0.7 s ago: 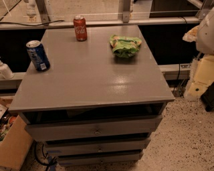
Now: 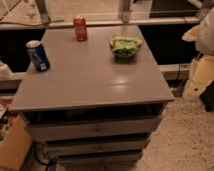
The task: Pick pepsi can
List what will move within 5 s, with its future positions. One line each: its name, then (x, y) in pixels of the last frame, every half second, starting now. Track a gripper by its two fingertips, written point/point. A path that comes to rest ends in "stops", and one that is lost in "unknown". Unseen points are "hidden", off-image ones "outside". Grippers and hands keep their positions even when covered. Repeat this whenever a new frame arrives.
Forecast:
blue pepsi can: (38, 56) (38, 56) (38, 56) (38, 56) (38, 56) (38, 56) (38, 56) (38, 56) (37, 56) (35, 57) (33, 59)
robot gripper: (188, 98)/(183, 38) (157, 99)/(158, 44) (126, 99)/(133, 51) (102, 98)/(113, 55) (90, 95)/(104, 55) (77, 92)/(95, 55) (64, 86)/(83, 53) (44, 76)/(66, 47) (28, 70)/(49, 46) (19, 67)/(36, 47) (21, 63)/(29, 52)

